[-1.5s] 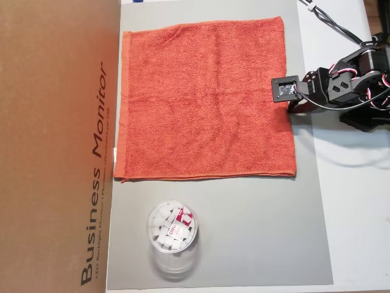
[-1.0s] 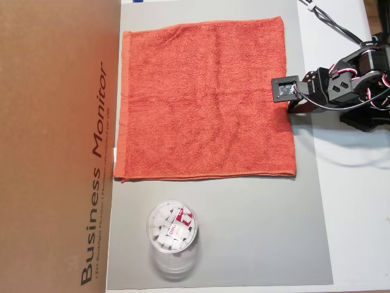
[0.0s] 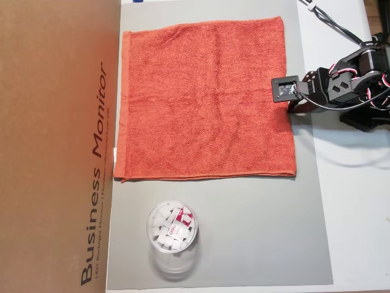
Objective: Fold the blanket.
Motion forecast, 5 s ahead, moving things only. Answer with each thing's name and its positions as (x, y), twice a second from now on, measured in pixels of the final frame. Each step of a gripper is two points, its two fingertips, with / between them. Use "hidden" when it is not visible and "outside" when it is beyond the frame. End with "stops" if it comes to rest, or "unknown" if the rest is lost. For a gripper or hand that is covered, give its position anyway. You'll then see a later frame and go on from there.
gripper: (288, 110)/(288, 110) (288, 110)/(288, 110) (289, 106)/(289, 106) (288, 99)/(288, 99) (283, 91)/(283, 91) (294, 93)/(294, 93) (300, 106)/(300, 106) (308, 117)/(308, 117) (324, 129)/(318, 126) (328, 126)/(318, 123) (321, 132)/(312, 129)

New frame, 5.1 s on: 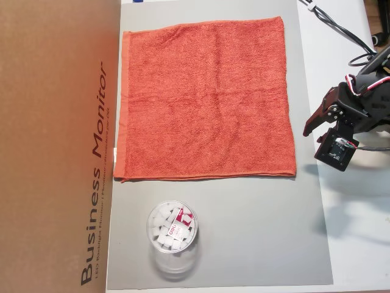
gripper: (315, 141)/(307, 137) (315, 151)/(306, 147) (313, 156)/(300, 151) (305, 168)/(291, 163) (303, 165)/(290, 160) (296, 170)/(283, 165) (294, 172)/(281, 167) (290, 174)/(289, 173) (288, 171)/(287, 171) (285, 173)/(285, 173) (284, 171)/(284, 170)

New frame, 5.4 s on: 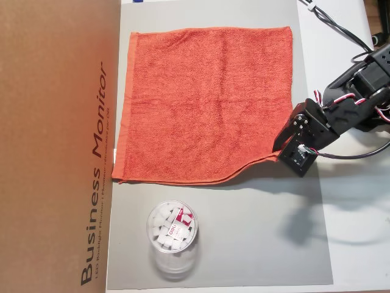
orange-red towel: (204, 104) (201, 101) (197, 97) (192, 91) (188, 87) (186, 84) (183, 83) (181, 82) (179, 73) stops
gripper: (275, 157)/(275, 157) (257, 126)/(257, 126) (246, 98)/(245, 97) (238, 69)/(238, 68) (223, 37)/(223, 36) (202, 29)/(202, 29) (175, 26)/(175, 25) (162, 23)/(162, 22) outside (147, 0)/outside (139, 17)/(139, 17)

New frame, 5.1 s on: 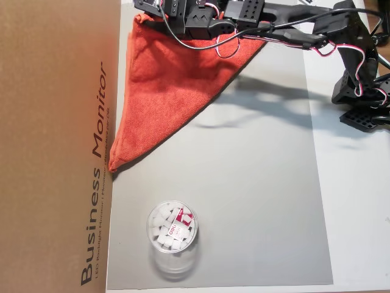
gripper: (140, 20)/(140, 20) (143, 33)/(143, 32) (143, 37)/(143, 37) (142, 30)/(147, 20) (143, 28)/(148, 16) (155, 18)/(162, 8) (185, 3)/outside outside outside outside/(287, 6) (282, 9)/(289, 18)

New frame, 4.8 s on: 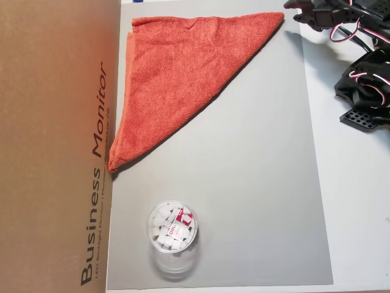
orange-red towel: (181, 73) (181, 73) (181, 73) (181, 73) (181, 73) (183, 72) (194, 65) (202, 61) (208, 55) (207, 53) (203, 53)
gripper: (283, 7)/(291, 16) (279, 13)/(286, 21) (273, 15)/(281, 21) (269, 17)/(277, 22) (266, 20)/(273, 24) (268, 20)/(269, 21) (282, 12)/(283, 13) (292, 8)/(293, 8) outside outside outside

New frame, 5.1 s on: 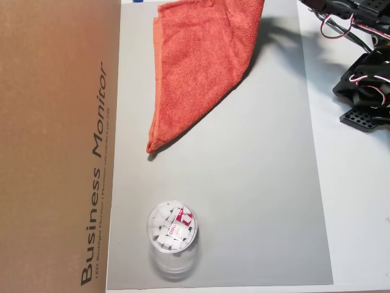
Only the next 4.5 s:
orange-red towel: (202, 53) (197, 56) (193, 61) (188, 71) (185, 74) (185, 77) (185, 79) stops
gripper: outside outside outside (168, 12)/(169, 11) (160, 56)/(160, 56) (161, 81)/(161, 80) (157, 110)/(157, 110) (157, 125)/(156, 125) (161, 130)/(160, 129) (162, 134)/(159, 121)

